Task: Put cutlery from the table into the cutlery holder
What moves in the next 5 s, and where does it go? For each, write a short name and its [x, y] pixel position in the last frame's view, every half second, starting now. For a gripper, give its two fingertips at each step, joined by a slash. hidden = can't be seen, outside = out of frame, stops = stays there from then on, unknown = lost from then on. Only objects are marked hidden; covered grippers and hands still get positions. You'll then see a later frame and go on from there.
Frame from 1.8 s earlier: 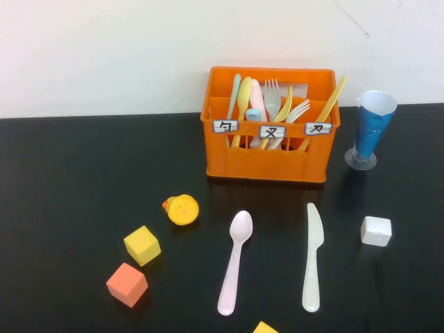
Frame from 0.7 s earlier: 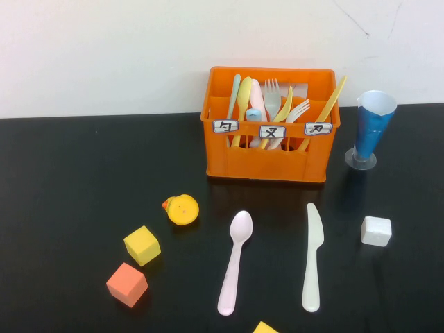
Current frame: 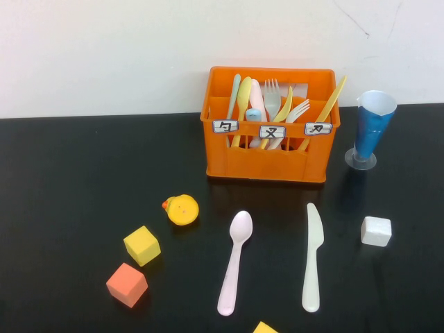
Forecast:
pink plastic spoon: [234, 262] [234, 262] [234, 262] [234, 262] [234, 262] [246, 186] [257, 111] [260, 65] [250, 63] [240, 62] [238, 99]
robot's left gripper: [6, 307]/[7, 307] [6, 304]/[6, 304] [78, 287]/[78, 287] [203, 252]/[212, 258] [231, 259]/[257, 272] [240, 257]/[246, 260] [239, 173]/[247, 176] [253, 50]/[260, 52] [263, 50]/[270, 52] [251, 46]/[258, 49] [238, 67]/[259, 72]

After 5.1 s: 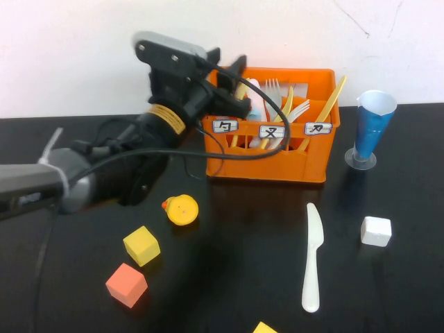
robot's left gripper: [232, 61]/[253, 66] [221, 86]/[221, 87] [71, 166]/[72, 166] outside outside outside outside outside outside stops

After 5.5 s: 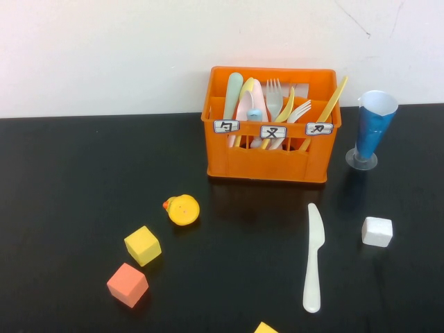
white plastic knife: [313, 258] [313, 258] [313, 258] [313, 258] [313, 258] [313, 258] [318, 266] [282, 230] [266, 180] [329, 72] [360, 24]
robot's right gripper: outside outside outside [312, 240]/[339, 232] [295, 255]/[318, 250] [303, 269]/[326, 264] [318, 278]/[327, 274] [290, 287]/[297, 281] [257, 201]/[265, 196] [304, 66]/[314, 63] [372, 33]/[383, 30]

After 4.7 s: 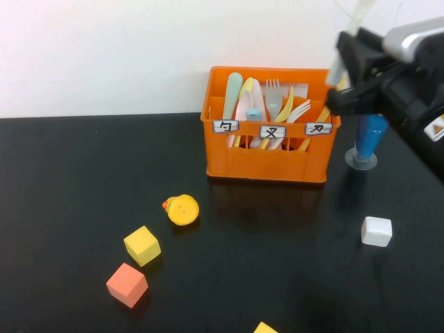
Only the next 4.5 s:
white plastic knife: [354, 29] [365, 21] [325, 58] [303, 113] [316, 117] stops
robot's right gripper: [348, 44]/[359, 41] [360, 35]/[371, 33] [319, 82]/[328, 79] [322, 74]/[340, 70] [422, 35]/[432, 31] outside outside outside outside outside

